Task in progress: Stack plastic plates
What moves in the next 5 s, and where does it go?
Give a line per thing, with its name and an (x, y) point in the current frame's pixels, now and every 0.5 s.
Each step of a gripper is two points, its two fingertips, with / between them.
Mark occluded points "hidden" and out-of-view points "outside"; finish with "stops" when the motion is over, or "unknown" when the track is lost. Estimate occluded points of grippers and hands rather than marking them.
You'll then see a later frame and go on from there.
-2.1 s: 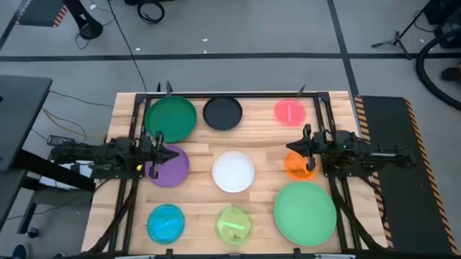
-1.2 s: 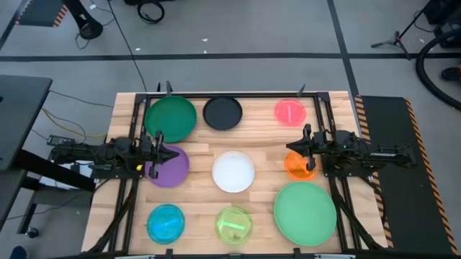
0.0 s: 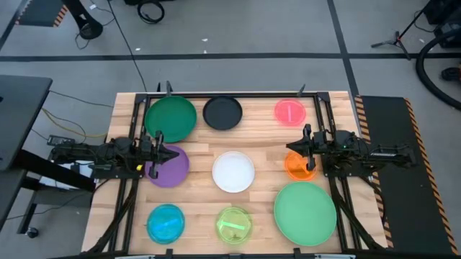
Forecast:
robot's left gripper: (179, 155)/(179, 155) (179, 155)/(179, 155) (179, 155)/(179, 155) (179, 155)/(179, 155) (179, 155)/(179, 155) (179, 146)/(179, 146) (179, 145)/(179, 145) (179, 144)/(179, 145) (176, 140)/(176, 141) stops
robot's right gripper: (286, 145)/(286, 145) (286, 145)/(286, 145) (286, 145)/(286, 145) (286, 145)/(286, 145) (286, 145)/(286, 145) (290, 139)/(290, 139) (286, 137)/(286, 137) (294, 166)/(294, 166) (295, 187)/(292, 179) (291, 191)/(287, 183) (291, 189)/(289, 186)

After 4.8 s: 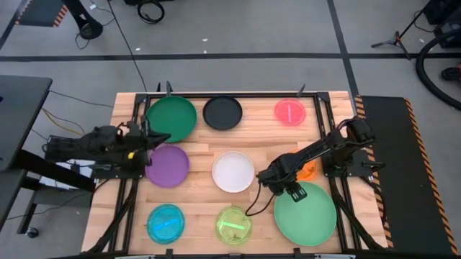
large light green plate: (305, 214) (294, 207) (282, 185) (270, 167) (264, 170) (262, 166) (255, 156) (218, 133) (178, 111) (172, 107) (170, 117)
robot's left gripper: (171, 136)/(171, 136) (193, 145)/(194, 147) (224, 170)/(226, 180) (233, 173)/(236, 172) (235, 166)/(239, 169) (235, 164)/(235, 164) (232, 152)/(232, 152) (188, 131)/(189, 130) (150, 118)/(150, 117) (159, 126)/(159, 125) (154, 135)/(154, 134)
robot's right gripper: (292, 191)/(288, 185) (291, 183)/(291, 182) (296, 154)/(297, 153) (298, 148)/(298, 147) (292, 156)/(292, 155) (289, 151)/(290, 151) (290, 144)/(297, 140) (300, 146)/(308, 141) (279, 179)/(285, 171) (278, 199)/(285, 191) (276, 198)/(283, 190)

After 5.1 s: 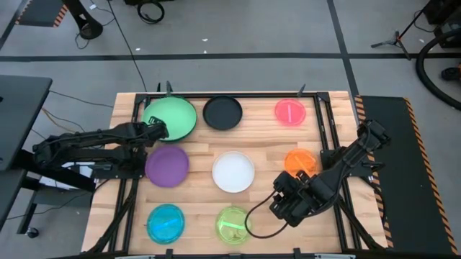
purple plate: (167, 166) (167, 166) (167, 166) (167, 166) (167, 166) (167, 166) (167, 165) (171, 154) (184, 129) (181, 114) (180, 115)
robot's left gripper: (154, 136)/(154, 135) (158, 137)/(161, 132) (166, 146)/(173, 145) (175, 177)/(182, 180) (175, 180)/(181, 187) (175, 177)/(179, 186) (176, 179)/(177, 187) (171, 177)/(171, 178) (181, 143)/(181, 143) (182, 131)/(182, 132) (181, 130)/(182, 132)
robot's right gripper: (275, 197)/(282, 189) (280, 203)/(286, 194) (289, 207)/(294, 197) (288, 206)/(293, 196) (285, 203)/(290, 193) (284, 202)/(290, 191) (284, 202)/(290, 191) (295, 197)/(300, 187) (276, 176)/(278, 164) (253, 147)/(253, 136) (243, 128)/(239, 119)

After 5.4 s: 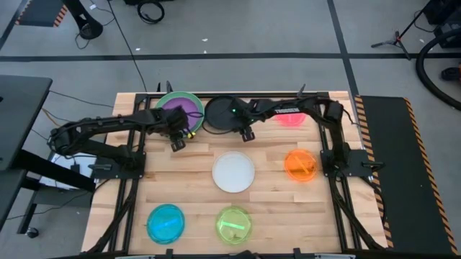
black plate: (224, 113) (224, 110) (228, 108) (205, 107) (184, 109) (179, 113) stops
robot's left gripper: (179, 130)/(181, 134) (171, 124)/(174, 129) (149, 117)/(150, 121) (148, 105)/(150, 110) (144, 83)/(146, 89) (144, 82)/(146, 87) (144, 81)/(146, 87) (145, 84)/(147, 89) (157, 117)/(159, 122) (170, 148)/(177, 154) (203, 164)/(210, 168)
robot's right gripper: (238, 130)/(236, 123) (231, 127)/(230, 124) (234, 126)/(233, 126) (220, 120)/(220, 120) (186, 124)/(186, 123) (181, 131)/(181, 131) (180, 128)/(180, 126) (180, 129)/(180, 122) (199, 110)/(199, 103) (240, 65)/(245, 57) (261, 96)/(263, 87)

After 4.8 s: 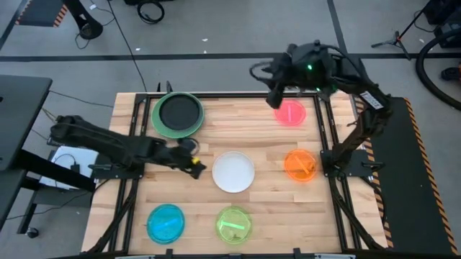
white plate: (233, 172) (233, 172) (233, 172) (222, 165) (206, 148) (185, 114) (180, 114) (176, 119) stops
robot's left gripper: (200, 162)/(206, 167) (209, 168)/(217, 170) (208, 173)/(216, 175) (211, 177)/(211, 178) (183, 143)/(184, 142) (165, 123)/(165, 123) (166, 132)/(167, 130) (166, 126)/(171, 121) (183, 135)/(189, 136) (194, 164)/(196, 171) (192, 164)/(194, 172)
robot's right gripper: (258, 80)/(261, 72) (279, 125)/(279, 116) (312, 181)/(309, 171) (312, 199)/(309, 189) (297, 191)/(294, 181) (293, 184)/(291, 175) (288, 175)/(287, 165) (286, 172)/(286, 164) (295, 193)/(297, 185) (297, 182)/(301, 173) (293, 185)/(296, 178)

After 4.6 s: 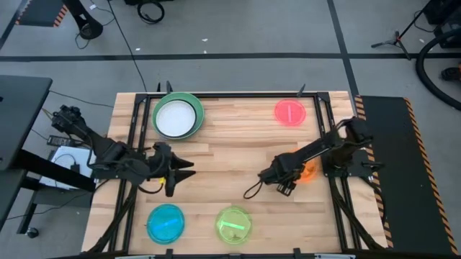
translucent orange plate: (300, 165) (301, 165) (301, 165) (296, 147) (290, 125) (288, 114) stops
robot's left gripper: (194, 164)/(195, 172) (192, 163)/(194, 172) (175, 161)/(175, 170) (173, 169)/(172, 178) (174, 164)/(174, 173) (176, 176)/(172, 185) (172, 183)/(172, 190) (174, 200)/(175, 207) (175, 198)/(175, 206) (170, 204)/(171, 212) (168, 207)/(169, 214)
robot's right gripper: (294, 183)/(299, 175) (293, 184)/(296, 177) (296, 181)/(297, 176) (295, 169)/(295, 168) (294, 127)/(294, 127) (295, 122)/(295, 122) (299, 124)/(298, 120) (283, 140)/(281, 132) (252, 194)/(254, 188) (246, 218)/(247, 211) (243, 218)/(245, 212)

